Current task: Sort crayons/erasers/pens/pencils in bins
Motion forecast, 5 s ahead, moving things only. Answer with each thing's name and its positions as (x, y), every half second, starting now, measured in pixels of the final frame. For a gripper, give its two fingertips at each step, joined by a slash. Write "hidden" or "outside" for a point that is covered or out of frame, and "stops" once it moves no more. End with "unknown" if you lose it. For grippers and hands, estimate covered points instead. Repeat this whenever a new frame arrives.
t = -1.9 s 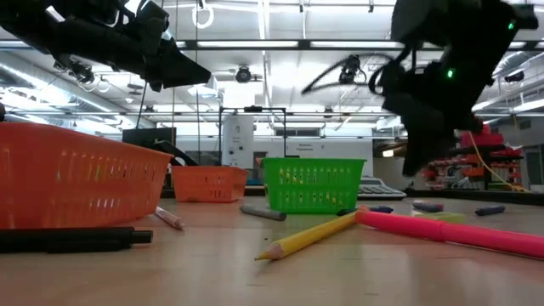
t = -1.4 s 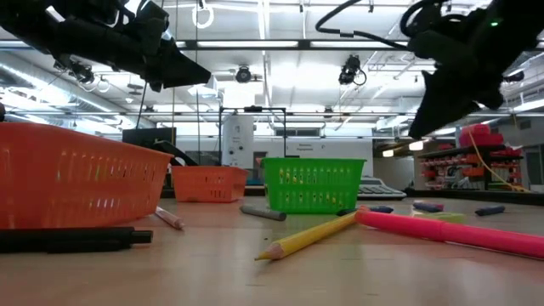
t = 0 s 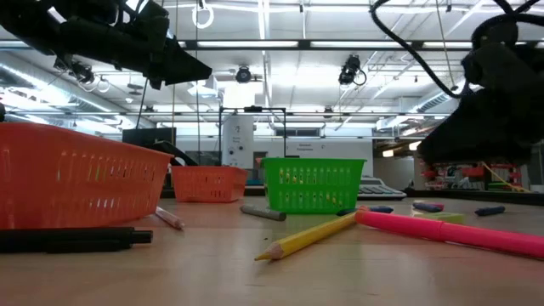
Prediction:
dark blue-gray pen: (428, 207) (428, 207) (428, 207) (425, 207) (421, 207) (402, 174) (378, 132) (354, 91) (220, 78) (109, 75) (88, 110)
robot's left gripper: (208, 74)/(210, 71) (207, 79)/(209, 76) (207, 79)/(209, 76) (207, 79)/(209, 76) (207, 79)/(209, 76) (207, 79)/(209, 76) (208, 75)/(210, 72) (208, 73)/(210, 70) (207, 81)/(209, 78) (203, 89)/(204, 86) (203, 90)/(204, 87)
robot's right gripper: (416, 154)/(423, 162) (410, 203)/(420, 206) (427, 188)/(438, 191) (429, 209)/(441, 211) (429, 215)/(438, 213) (433, 215)/(435, 214) (418, 180)/(420, 180) (367, 96)/(368, 97) (260, 95)/(262, 96) (119, 74)/(123, 77) (117, 108)/(122, 111)

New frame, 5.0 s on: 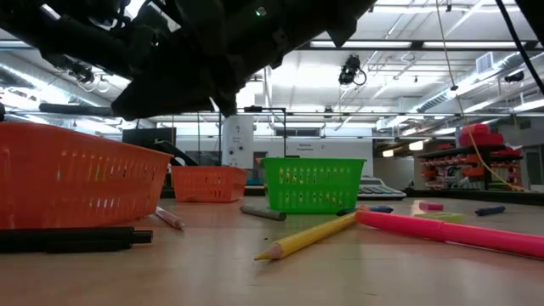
gray pen: (263, 212) (263, 212) (263, 212) (263, 212) (263, 212) (263, 212) (258, 212) (253, 212) (234, 190) (222, 159) (226, 143)
robot's left gripper: (203, 90)/(204, 87) (205, 84)/(206, 81) (206, 81)/(207, 78) (206, 80)/(207, 76) stops
robot's right gripper: (117, 108)/(122, 111) (112, 108)/(126, 117) (168, 143)/(184, 150) (233, 142)/(252, 146) (283, 173)/(299, 176) (265, 196)/(282, 198) (269, 217)/(284, 218) (278, 227)/(281, 226) (261, 203)/(264, 203) (254, 151)/(258, 151) (253, 144)/(258, 144)

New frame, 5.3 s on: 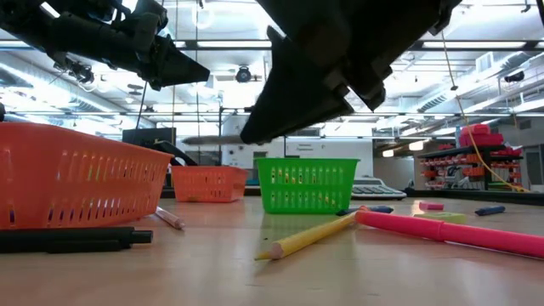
gray pen: (224, 140) (115, 106) (73, 95) hidden hidden hidden hidden hidden hidden hidden hidden
robot's right gripper: (249, 138)/(253, 138) (139, 92)/(144, 95) (117, 95)/(120, 97) (129, 106)/(131, 109) (136, 114)/(141, 119) (260, 41)/(263, 49) (379, 116)/(382, 120) (437, 169)/(443, 171) (489, 189)/(495, 190) (506, 193)/(516, 193) (502, 214)/(512, 213)

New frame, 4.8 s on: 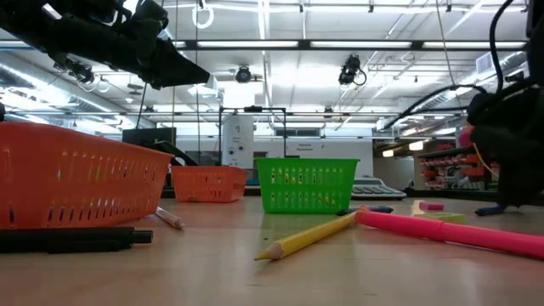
navy blue pen: (490, 211) (477, 212) (465, 212) stops
robot's right gripper: (503, 209)/(514, 208) (503, 216)/(513, 218) (484, 177)/(488, 182) (456, 161)/(452, 161) (468, 179)/(463, 180) (481, 190)/(472, 189) (478, 204)/(467, 202) (464, 199)/(454, 198) (458, 207)/(448, 206) (469, 211)/(458, 211) (476, 219)/(469, 219)

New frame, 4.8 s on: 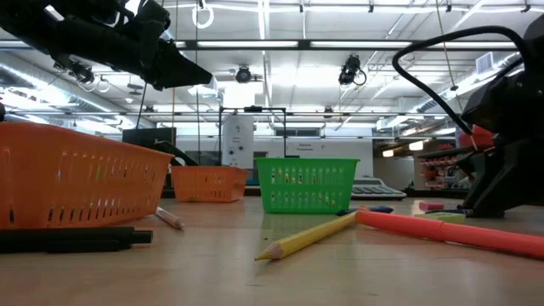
navy blue pen: (462, 212) (450, 200) (402, 142) (321, 97) (176, 70) (102, 74) hidden hidden hidden hidden hidden
robot's left gripper: (209, 79)/(211, 76) (209, 79)/(211, 76) (209, 79)/(211, 76) (210, 74)/(211, 70) (211, 69)/(212, 65) (211, 62)/(211, 57) (209, 66)/(208, 60) (206, 64)/(204, 57) (199, 65)/(197, 57) (200, 71)/(200, 64) (215, 50)/(215, 42)
robot's right gripper: (478, 218)/(466, 218) (468, 214)/(464, 214) (425, 148)/(421, 149) (337, 111)/(334, 113) (190, 63)/(190, 66) (97, 58)/(99, 61) (118, 104)/(118, 106) (109, 90)/(110, 92) (125, 89)/(127, 94) (231, 67)/(228, 71) (294, 92)/(295, 95)

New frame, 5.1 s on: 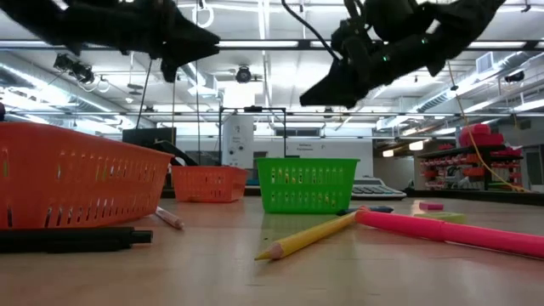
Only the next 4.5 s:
robot's left gripper: (220, 49)/(220, 41) (259, 48)/(263, 43) (293, 71)/(297, 65) (320, 50)/(325, 40) (325, 45)/(330, 35) (319, 63)/(325, 56) (310, 87)/(314, 85) (303, 101)/(307, 99) (299, 108)/(303, 107) (297, 113)/(301, 112)
robot's right gripper: (300, 100)/(300, 103) (315, 131)/(317, 133) (323, 140)/(326, 142) (360, 166)/(362, 167) (362, 158)/(365, 157) (336, 142)/(339, 143) (392, 169)/(394, 166) (422, 165)/(421, 159) (433, 195)/(431, 188) (438, 206)/(433, 197)

